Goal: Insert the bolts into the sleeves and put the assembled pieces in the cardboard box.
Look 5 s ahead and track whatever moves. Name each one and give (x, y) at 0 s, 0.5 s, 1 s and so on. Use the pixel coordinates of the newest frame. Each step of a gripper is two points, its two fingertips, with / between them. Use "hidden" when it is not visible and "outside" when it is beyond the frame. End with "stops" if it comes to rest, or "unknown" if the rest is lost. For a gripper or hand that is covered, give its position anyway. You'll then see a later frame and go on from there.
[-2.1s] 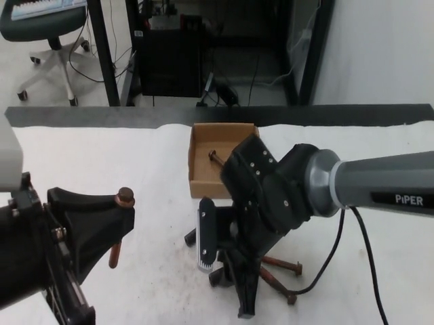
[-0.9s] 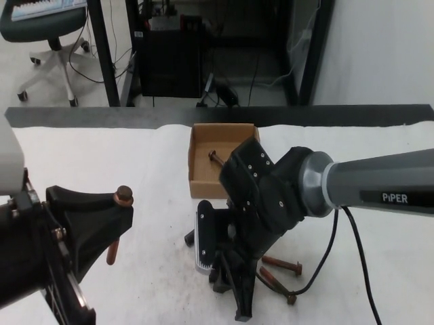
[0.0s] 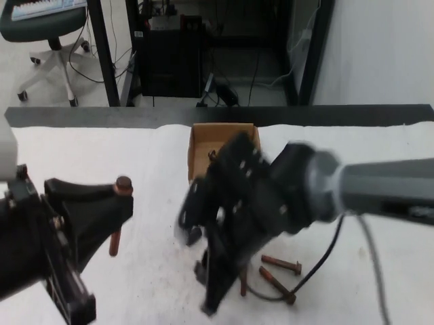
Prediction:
rusty bolt: (119, 217) (113, 121) (139, 109) (165, 97) (166, 117) (167, 137) (174, 150) (183, 155) (179, 143) (176, 142) (167, 137)
black sleeve: (203, 269) (174, 179) (181, 202) (189, 225) (190, 217) (192, 209) (190, 209) (181, 204) (180, 218) (180, 206) (180, 204)
left gripper: (132, 204)/(128, 192) (122, 105)/(114, 90) (147, 94)/(138, 80) (172, 83)/(163, 69) (172, 104)/(163, 90) (172, 125)/(164, 110) (180, 137)/(171, 121) (189, 144)/(181, 128) (185, 131)/(177, 116) (183, 131)/(174, 115) (174, 127)/(166, 112)
right gripper: (201, 279)/(199, 267) (168, 193)/(166, 177) (176, 218)/(175, 199) (183, 243)/(184, 220) (184, 235)/(186, 212) (186, 227)/(188, 203) (183, 227)/(186, 204) (176, 223)/(177, 199) (175, 236)/(176, 213) (174, 225)/(176, 202) (174, 223)/(176, 200)

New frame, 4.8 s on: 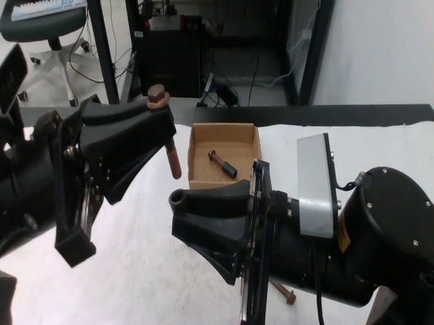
rusty bolt: (166, 132) (169, 146) (169, 146) (169, 150) (170, 146) (172, 144) (186, 174) (199, 186) (210, 172) (221, 157) (223, 158)
black sleeve: (179, 206) (182, 202) (182, 202) (182, 199) (181, 192) (182, 172) (187, 177) (194, 175) (204, 162) (215, 150) (217, 153)
left gripper: (173, 122)/(165, 107) (176, 134)/(167, 118) (176, 134)/(167, 118) (175, 137)/(167, 121) (176, 135)/(167, 119) (177, 135)/(169, 118) (160, 105)/(148, 82) (151, 101)/(137, 76) (153, 137)/(142, 118) (155, 174)/(148, 159) (152, 197)/(147, 183)
right gripper: (173, 225)/(175, 201) (176, 221)/(178, 198) (176, 221)/(178, 198) (176, 217)/(178, 194) (176, 209)/(178, 186) (177, 191)/(178, 167) (181, 193)/(182, 171) (188, 188)/(188, 169) (198, 172)/(197, 157) (209, 156)/(207, 145) (210, 156)/(208, 147)

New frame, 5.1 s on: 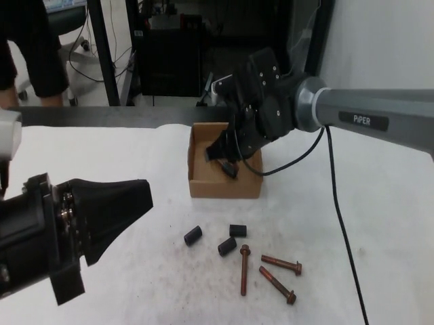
rusty bolt: (222, 160) hidden (239, 170) (239, 170) (239, 170) hidden hidden hidden (239, 170) stops
black sleeve: (216, 155) (225, 156) (234, 167) (234, 167) (234, 167) hidden hidden hidden (234, 167) stops
left gripper: (151, 199)/(146, 186) (152, 202)/(147, 188) (153, 214)/(149, 200) (192, 246)/(192, 235) (235, 261)/(235, 242) (265, 296)/(264, 266) (273, 300)/(277, 274) (274, 303)/(280, 278) (275, 301)/(282, 281) (276, 291)/(282, 280) (278, 284)/(283, 272)
right gripper: (210, 158)/(207, 150) (214, 150)/(211, 140) (227, 124)/(223, 115) (274, 87)/(270, 76) (320, 116)/(316, 103) (363, 192)/(360, 179) (400, 187)/(398, 173) (399, 186)/(397, 173) (397, 186)/(395, 172) (394, 186)/(391, 172) (392, 186)/(389, 171)

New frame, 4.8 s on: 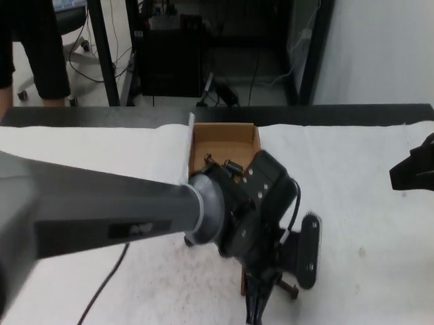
rusty bolt: (279, 282) (279, 282) (279, 282) (280, 282) (280, 284) hidden hidden (161, 212) (130, 291) (124, 314) (129, 301)
left gripper: (276, 285)/(281, 276) (281, 282)/(285, 268) (282, 298)/(287, 275) (288, 297)/(293, 272) (287, 304)/(294, 284) (287, 264)/(293, 249) (268, 228)/(271, 216) (171, 204)/(170, 190) (141, 288)/(137, 274) (135, 312)/(130, 299) (141, 297)/(134, 286)
right gripper: (393, 186)/(391, 171) (390, 186)/(387, 171) (389, 186)/(387, 171) (388, 184)/(385, 169) (388, 185)/(385, 170) (387, 185)/(384, 170) (384, 185)/(381, 170) (370, 180)/(367, 166) (273, 211)/(270, 200) (226, 196)/(223, 183) (223, 183)/(220, 167)

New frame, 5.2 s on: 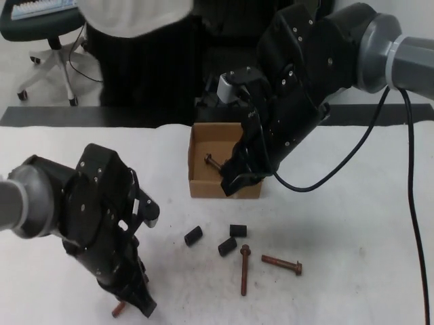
rusty bolt: (130, 297) (130, 297) (130, 297) (130, 296) (129, 286) (127, 269) (124, 264) (122, 265) (123, 265) (126, 266) (128, 266)
left gripper: (142, 291)/(135, 281) (136, 303)/(129, 276) (141, 297)/(133, 278) (142, 291)/(135, 279) (142, 279)/(135, 269) (141, 261)/(135, 251) (138, 256)/(132, 246) (138, 256)/(132, 246) (138, 257)/(132, 246) (140, 257)/(134, 247) (142, 258)/(136, 247)
right gripper: (225, 186)/(222, 169) (225, 186)/(222, 169) (225, 186)/(222, 169) (225, 186)/(222, 169) (231, 194)/(222, 180) (240, 207)/(221, 199) (217, 229)/(195, 217) (211, 247)/(190, 232) (202, 248)/(189, 235) (200, 248)/(192, 232) (203, 246)/(200, 230)

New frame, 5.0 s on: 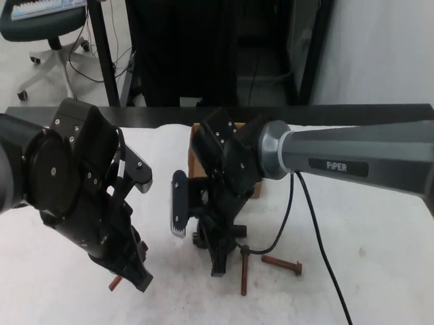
rusty bolt: (128, 266) (129, 256) (131, 246) (130, 245) (129, 247) (129, 248) stops
black sleeve: (201, 236) (197, 230) (194, 223) (203, 240) (215, 263) (221, 274) (223, 278) (222, 280) (221, 282) (221, 282) (218, 278)
left gripper: (142, 258)/(136, 247) (143, 247)/(136, 236) (144, 236)/(137, 226) (144, 236)/(136, 225) (143, 238)/(136, 227) (143, 239)/(136, 228) stops
right gripper: (203, 246)/(200, 230) (199, 240)/(195, 223) (195, 233)/(191, 217) (203, 250)/(196, 233) (215, 272)/(204, 254) (222, 282)/(208, 263) (225, 284)/(210, 265) (225, 285)/(209, 267) (225, 285)/(209, 269) (225, 286)/(209, 270) (220, 282)/(205, 263)

